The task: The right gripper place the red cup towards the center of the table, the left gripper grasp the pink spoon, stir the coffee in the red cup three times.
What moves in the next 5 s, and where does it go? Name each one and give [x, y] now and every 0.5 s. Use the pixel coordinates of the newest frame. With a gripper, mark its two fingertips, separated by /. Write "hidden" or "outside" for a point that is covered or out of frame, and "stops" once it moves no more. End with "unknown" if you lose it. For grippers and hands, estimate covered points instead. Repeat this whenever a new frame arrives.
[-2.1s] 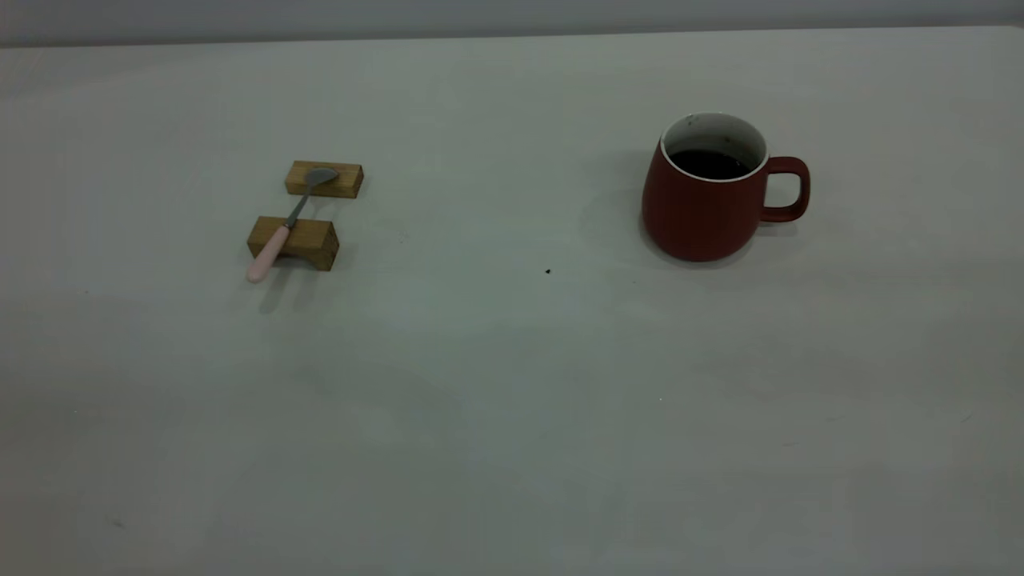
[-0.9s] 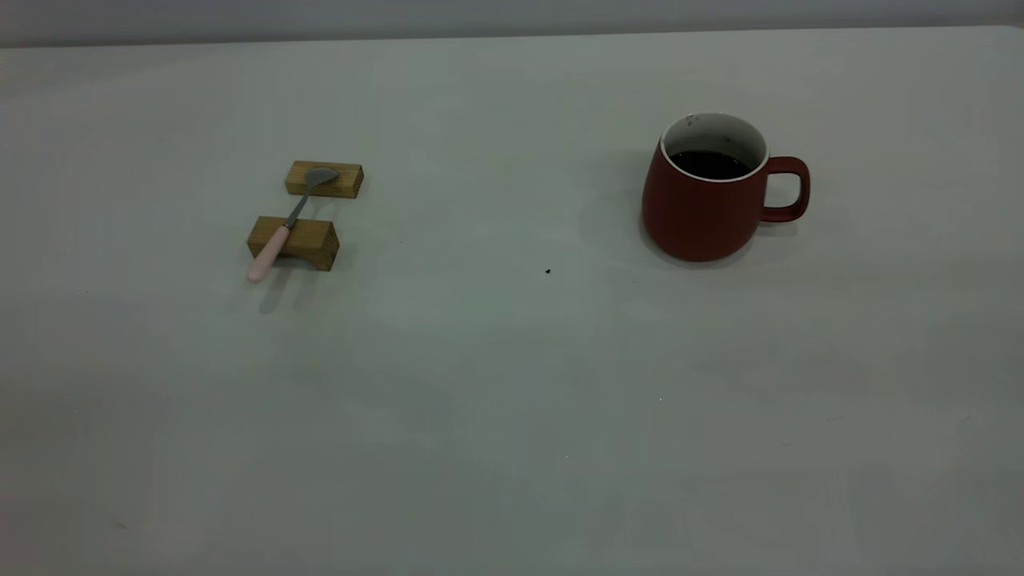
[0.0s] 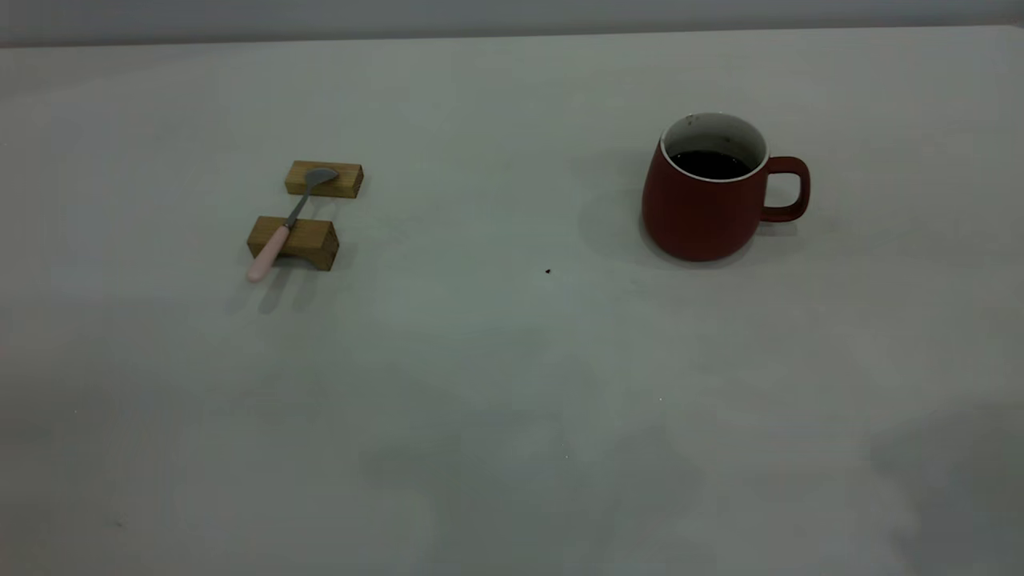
red cup: [715, 187] [715, 187] [715, 187] [707, 185] [660, 184] [589, 187] [530, 189] stops
robot's right gripper: outside [884, 53]/[927, 7] [814, 154]/[816, 98] [782, 197]/[786, 147] [701, 217]/[699, 165] [581, 200]/[583, 149] [583, 110]/[601, 76] [941, 20]/outside outside outside outside

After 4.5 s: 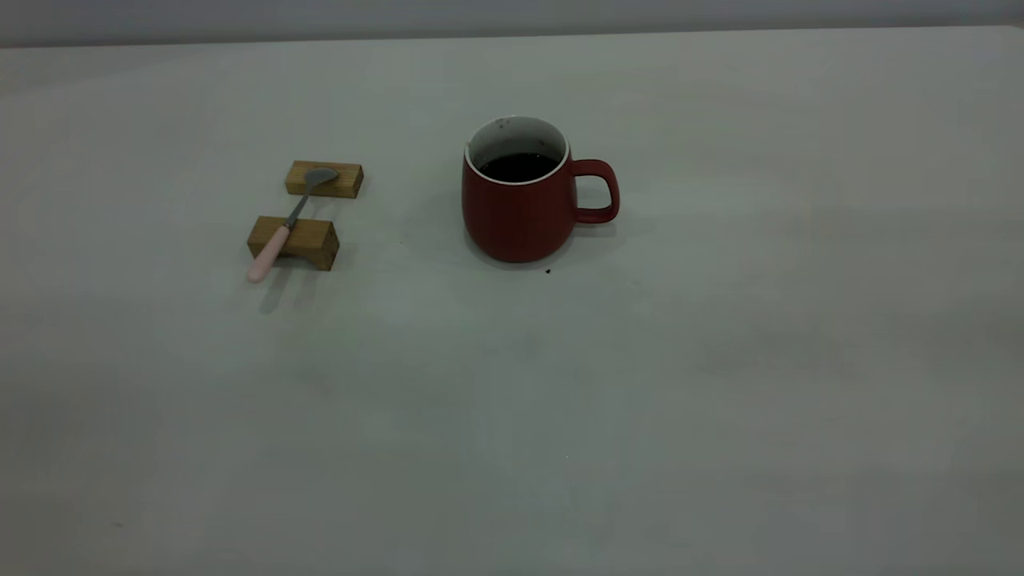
pink-handled spoon: [290, 226] [290, 226] [290, 226] [290, 226] [290, 226] [290, 226] [290, 226] [290, 226] [290, 226] [287, 223] [297, 193]
robot's left gripper: outside outside outside outside outside outside outside [163, 218]/[225, 217] [227, 236]/[283, 239] [241, 277]/[289, 281] [265, 245]/[283, 241]

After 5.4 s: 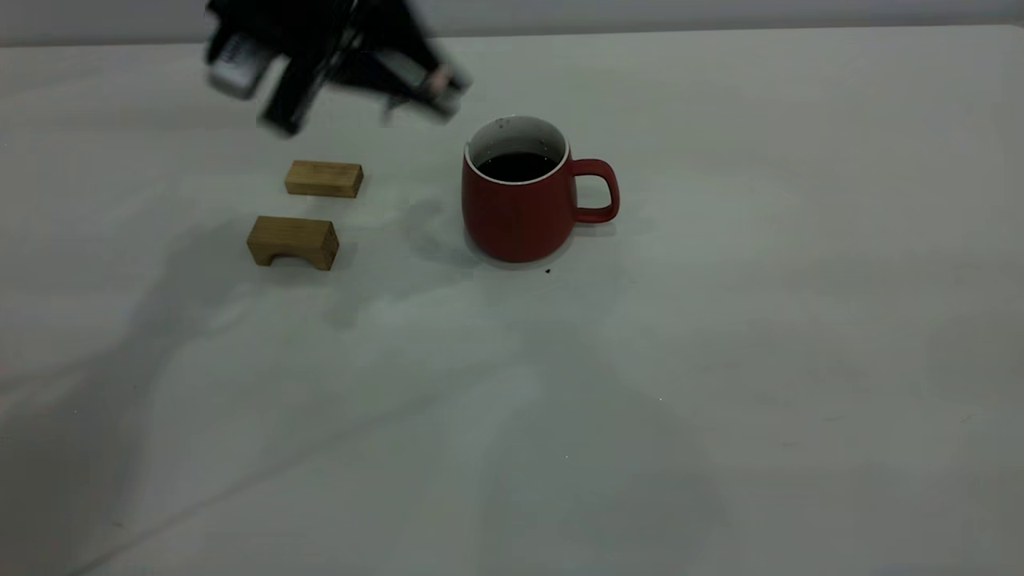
pink-handled spoon: [414, 91] [493, 19] [532, 59] [550, 101] [556, 108] [543, 95] [540, 99] [544, 109] [551, 120] [558, 132] [510, 146]
robot's left gripper: [457, 106]/[466, 87] outside outside [620, 51]/[613, 43] [578, 79]/[571, 71] [624, 75]/[618, 67] [570, 72]/[564, 65] [620, 94]/[615, 85] [558, 90]/[553, 82] [622, 82]/[617, 72] [559, 116]/[558, 104]

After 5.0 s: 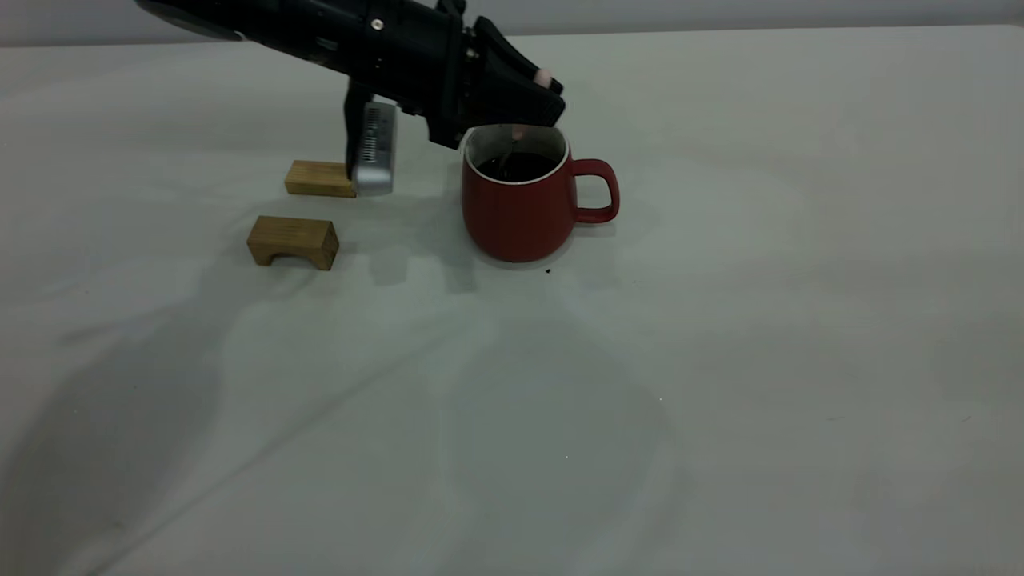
pink-handled spoon: [510, 146] [509, 146] [549, 141] stops
robot's left gripper: [561, 116]/[560, 104] [559, 116]/[557, 104] [548, 137]/[559, 85] [486, 12]/outside outside outside outside outside outside stops

